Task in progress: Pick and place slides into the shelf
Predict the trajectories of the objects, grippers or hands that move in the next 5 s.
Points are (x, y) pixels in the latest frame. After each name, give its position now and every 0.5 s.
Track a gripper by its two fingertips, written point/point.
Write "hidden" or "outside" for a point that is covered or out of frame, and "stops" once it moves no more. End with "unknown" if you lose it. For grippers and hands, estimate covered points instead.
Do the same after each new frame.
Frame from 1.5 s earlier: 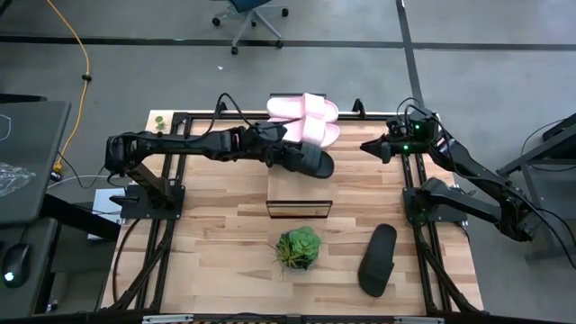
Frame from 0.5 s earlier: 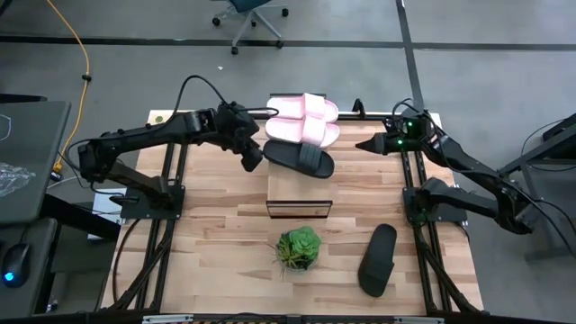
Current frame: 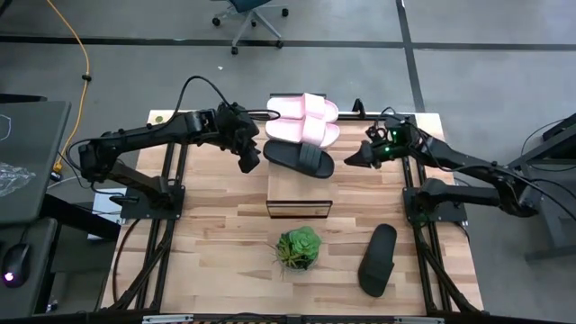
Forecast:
robot's right gripper: (344, 162)/(346, 163) (332, 164)/(335, 166) (330, 161)/(333, 163) (331, 162)/(332, 162) (331, 156)/(331, 156) (330, 154)/(332, 155) (340, 142)/(343, 143) (368, 173)/(371, 174) (381, 208)/(383, 208) (383, 222)/(385, 220) (380, 245)/(382, 241)

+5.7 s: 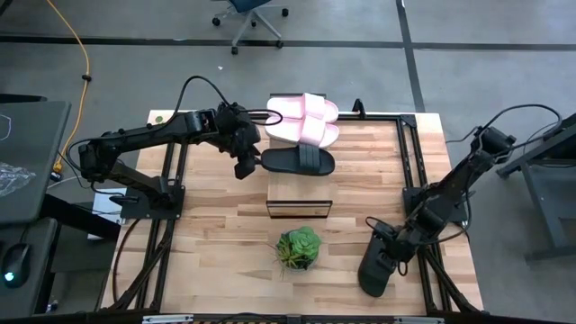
black slide sandal: (378, 260) (377, 263) (377, 265) (378, 265) (379, 247) (374, 204) (356, 167) (343, 153) (338, 153) stops
robot's left gripper: (260, 155)/(261, 162) (260, 158)/(261, 165) (261, 157)/(261, 165) (261, 157)/(262, 164) (267, 154)/(267, 161) (276, 131)/(276, 139) (286, 146)/(285, 154) (291, 152)/(292, 160) (298, 151)/(299, 159) (300, 151)/(302, 165) (305, 160)/(307, 174)
robot's right gripper: (379, 263)/(381, 259) (378, 260)/(381, 257) (376, 272)/(379, 268) (375, 273)/(376, 273) (378, 259)/(378, 259) (369, 201)/(369, 201) (349, 176)/(349, 176) (338, 163)/(338, 163) (329, 168)/(329, 168) stops

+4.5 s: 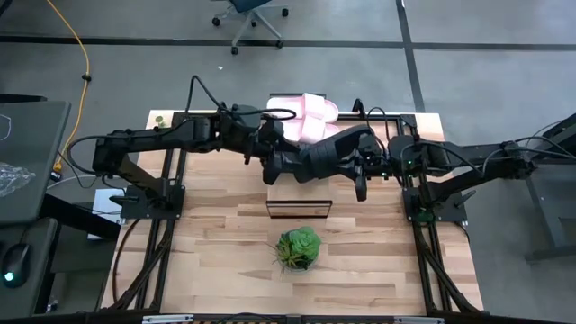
black slide sandal: (333, 154) (333, 154) (334, 153) (334, 152) (335, 149) (340, 137) (347, 121) (356, 92) (359, 96) stops
robot's left gripper: (300, 151)/(302, 165) (305, 160)/(307, 174) (307, 164)/(308, 167) (308, 163)/(308, 165) (308, 161)/(308, 162) (310, 154)/(310, 155) (317, 135)/(317, 137) (334, 120)/(334, 121) (339, 125)/(338, 126) stops
robot's right gripper: (329, 165)/(329, 165) (329, 166)/(329, 166) (329, 164)/(329, 164) (329, 164)/(329, 164) (329, 164)/(329, 164) (346, 149)/(348, 144) (379, 130)/(382, 126) (363, 136)/(365, 128) (351, 140)/(354, 130) (347, 137)/(349, 129) (345, 134)/(346, 130)

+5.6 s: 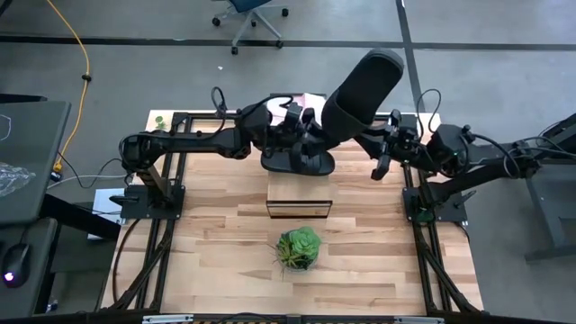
black slide sandal: (362, 95) (377, 105) (362, 131) (347, 157) (342, 163) (337, 169) (330, 183) (325, 189) (322, 188) (320, 187) (320, 181)
robot's left gripper: (341, 137)/(340, 144) (332, 153)/(330, 156) (319, 147)/(318, 148) (307, 156)/(307, 156) (287, 156)/(287, 157) (283, 157)/(281, 162) (294, 154)/(289, 166) (293, 159)/(290, 168) (295, 165)/(291, 174) (294, 165)/(293, 169) (295, 162)/(295, 165)
robot's right gripper: (351, 128)/(352, 126) (374, 141)/(374, 139) (378, 175)/(378, 173) (369, 180)/(369, 179) (360, 173)/(360, 172) (365, 184)/(365, 183) (361, 195)/(360, 194) (354, 200)/(353, 199) (349, 198)/(349, 198) stops

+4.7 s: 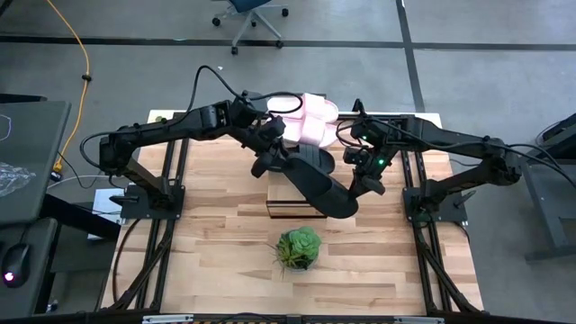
black slide sandal: (320, 187) (320, 178) (331, 152) (340, 129) (340, 115) (340, 106) (340, 108) (340, 108) (350, 114) (354, 130) (328, 151)
robot's left gripper: (294, 164)/(294, 168) (295, 157)/(295, 160) (299, 137)/(299, 139) (303, 109)/(303, 110) (301, 98)/(301, 99) (301, 94)/(302, 95) (302, 97)/(302, 98) (302, 97)/(302, 98) (302, 99)/(301, 106) (302, 102)/(299, 113) (282, 116)/(281, 120)
robot's right gripper: (349, 198)/(349, 197) (353, 185)/(352, 180) (366, 144)/(367, 139) (381, 122)/(383, 117) (383, 122)/(385, 115) (381, 119)/(384, 111) (368, 118)/(371, 110) (371, 113)/(372, 110) (377, 113)/(377, 113) (392, 128)/(392, 128) (358, 155)/(358, 155)

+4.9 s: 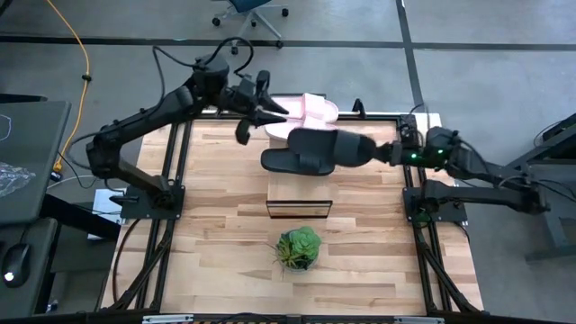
black slide sandal: (331, 148) (317, 163) (303, 174) (303, 177) (302, 181) stops
robot's left gripper: (290, 113)/(288, 119) (262, 135)/(262, 136) (260, 153)/(260, 153) (259, 159)/(259, 159) stops
robot's right gripper: (361, 149)/(361, 149) (345, 163)/(345, 163) (331, 173)/(331, 174) (326, 179)/(327, 179) (328, 185)/(328, 185) (329, 186)/(329, 186) (326, 187)/(326, 188) (322, 183)/(322, 183) stops

